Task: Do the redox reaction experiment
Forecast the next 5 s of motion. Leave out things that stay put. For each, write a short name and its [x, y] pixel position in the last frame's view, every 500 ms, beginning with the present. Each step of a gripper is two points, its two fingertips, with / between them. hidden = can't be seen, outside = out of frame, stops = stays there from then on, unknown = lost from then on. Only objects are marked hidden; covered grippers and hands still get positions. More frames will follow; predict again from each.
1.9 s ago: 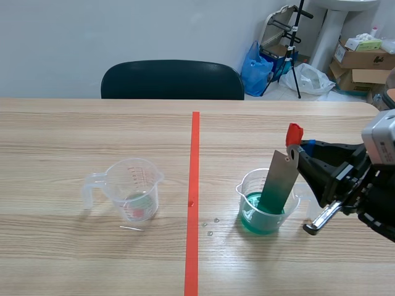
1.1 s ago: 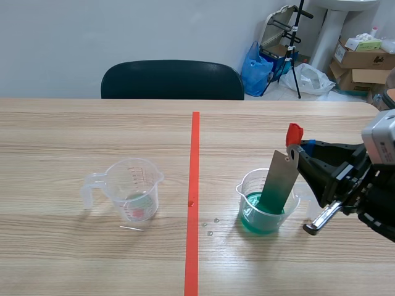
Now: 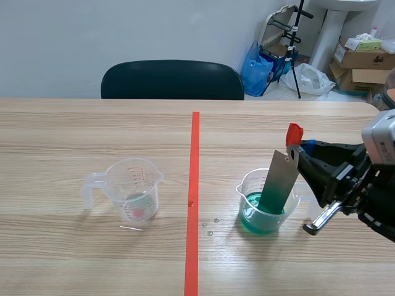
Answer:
metal plate with red clip: [280, 176] [280, 176] [280, 176] [280, 176] [281, 172] [283, 164] [286, 156] [290, 144] [297, 128] [298, 108] [298, 104]
robot's right gripper: [296, 145]/[297, 144] [296, 145]/[297, 144] [296, 145]/[297, 144] [296, 145]/[297, 144] [296, 145]/[297, 144] [296, 141]/[297, 140] [300, 126]/[301, 125] [307, 108]/[308, 107] [316, 83]/[317, 82] [317, 61]/[318, 60] [321, 51]/[322, 50]

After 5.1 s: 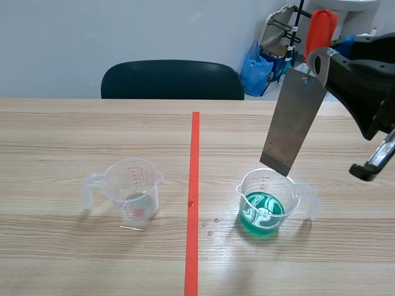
robot's left gripper: outside outside outside outside outside outside outside outside outside outside [9, 174]/[9, 174]

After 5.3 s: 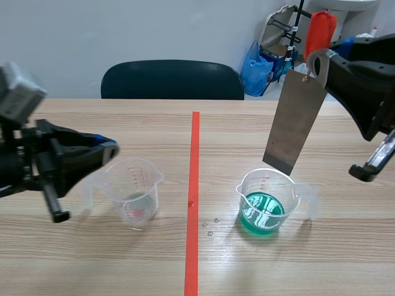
robot's left gripper: [117, 143]/[117, 143] [213, 155]/[213, 155] [241, 152]/[241, 152] [241, 152]/[241, 152] [239, 151]/[239, 151] [98, 162]/[98, 162] outside outside outside outside outside

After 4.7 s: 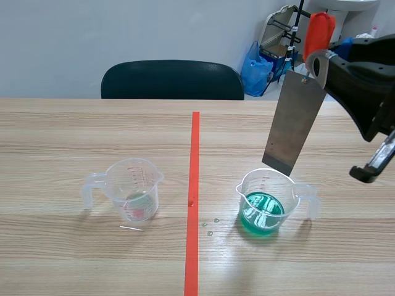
metal plate with red clip: [298, 105] [298, 105] [298, 105] [298, 105] [298, 105] [298, 105] [298, 106] [297, 110] [296, 115] [283, 140] [267, 170]
robot's right gripper: [319, 54]/[321, 52] [319, 54]/[321, 52] [319, 54]/[321, 52] [319, 54]/[321, 52] [319, 54]/[321, 52] [319, 54]/[321, 52] [319, 54]/[321, 52] [319, 54]/[321, 52] [317, 63]/[319, 62] [292, 108]/[293, 107] [282, 138]/[283, 137]

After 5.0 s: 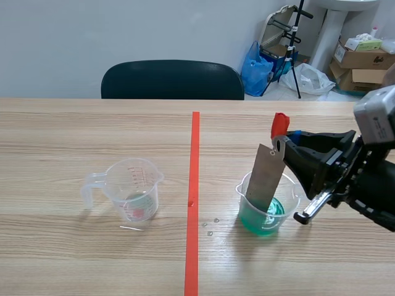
metal plate with red clip: [267, 170] [268, 173] [268, 175] stops
robot's right gripper: [282, 138]/[283, 137] [284, 153]/[285, 152] stops

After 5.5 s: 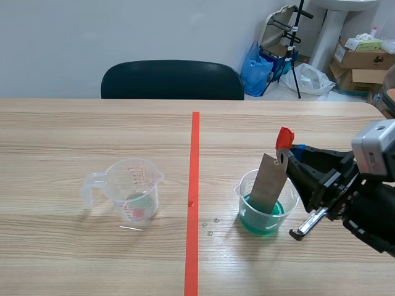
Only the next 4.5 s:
metal plate with red clip: [269, 178] [269, 178] [269, 178] [269, 178] [269, 178] [271, 177] [283, 171] [288, 150] [289, 136] [288, 128]
robot's right gripper: [284, 151]/[285, 150] [284, 151]/[285, 150] [284, 151]/[285, 150] [284, 151]/[285, 150] [284, 151]/[285, 150] [287, 151]/[288, 150] [296, 138]/[297, 137] [306, 112]/[308, 110] [306, 96]/[307, 95] [308, 83]/[309, 81]

